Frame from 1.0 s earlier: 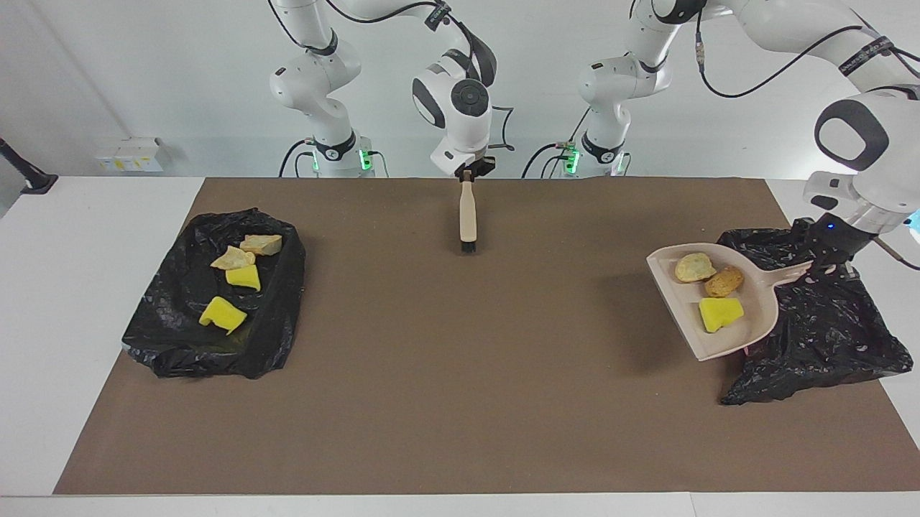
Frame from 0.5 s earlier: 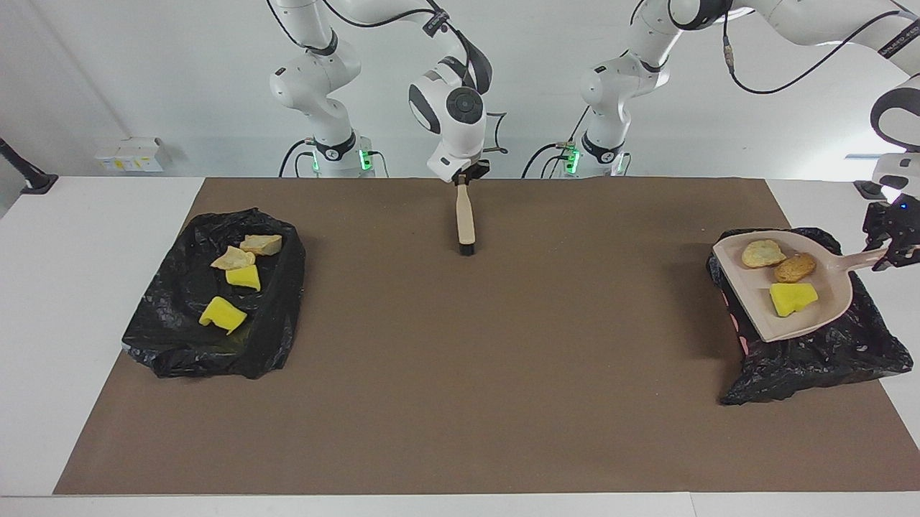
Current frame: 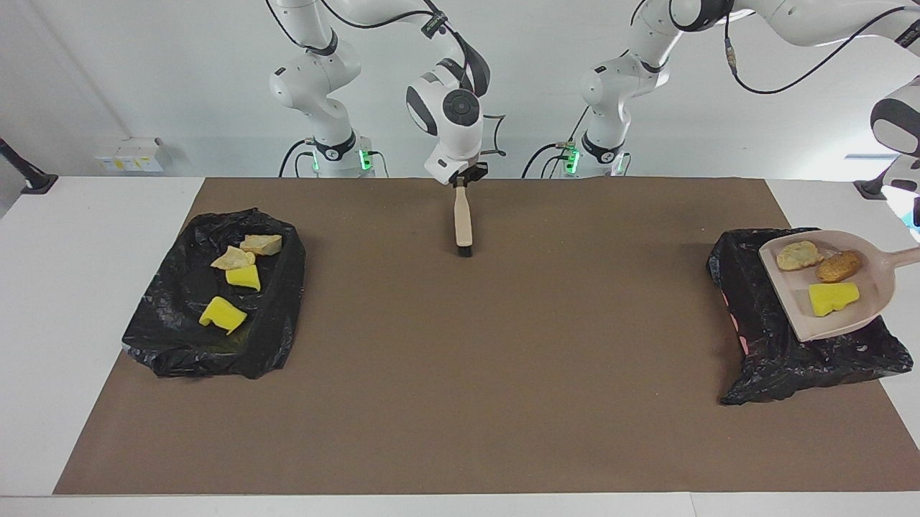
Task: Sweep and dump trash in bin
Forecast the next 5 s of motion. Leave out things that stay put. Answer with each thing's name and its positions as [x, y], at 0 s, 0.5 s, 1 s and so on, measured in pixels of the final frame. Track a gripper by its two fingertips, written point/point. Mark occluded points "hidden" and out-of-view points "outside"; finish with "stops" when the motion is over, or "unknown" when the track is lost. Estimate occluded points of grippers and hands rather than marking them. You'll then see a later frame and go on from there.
beige dustpan: [837, 280] [874, 271] [885, 258] [887, 244] [799, 260] [725, 284] [690, 297] [635, 301] [561, 304] [506, 323] [472, 339]
yellow sponge piece: [832, 297] [862, 293] [860, 299] [844, 309] stops
pale bread piece: [798, 256] [768, 266] [760, 263] [760, 263] [760, 263] hidden [760, 263] stops
brown bread piece: [839, 266] [802, 273] [793, 260] stops
robot's left gripper: outside outside outside outside [870, 204]/[881, 218] [785, 220]/[800, 230] [721, 226]/[738, 231] [632, 231]/[648, 232] [557, 233]/[573, 235] [497, 265]/[511, 266] [464, 280]/[476, 281]
robot's right gripper: [456, 186]/[465, 185] [447, 189]/[478, 187] [436, 198]/[473, 194] [386, 222]/[423, 225] [337, 229]/[371, 237] [300, 222]/[332, 234] [257, 220]/[293, 235] [233, 208]/[274, 221] [216, 203]/[264, 211] [212, 206]/[259, 212] [220, 197]/[268, 201]

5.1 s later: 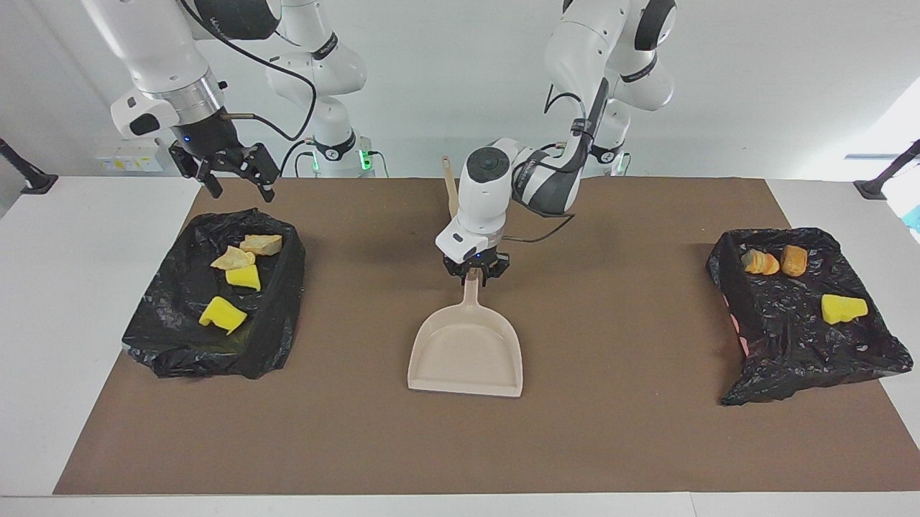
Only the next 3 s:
robot's left gripper: [465, 283]/[482, 284] [494, 284]/[534, 282] [571, 283]/[614, 284] [659, 251]/[706, 256] [705, 223]/[755, 226] [705, 206]/[755, 210] [705, 205]/[755, 209]
robot's right gripper: [221, 195]/[269, 199] [204, 188]/[254, 190] [208, 179]/[260, 179] [202, 173]/[255, 174] stops

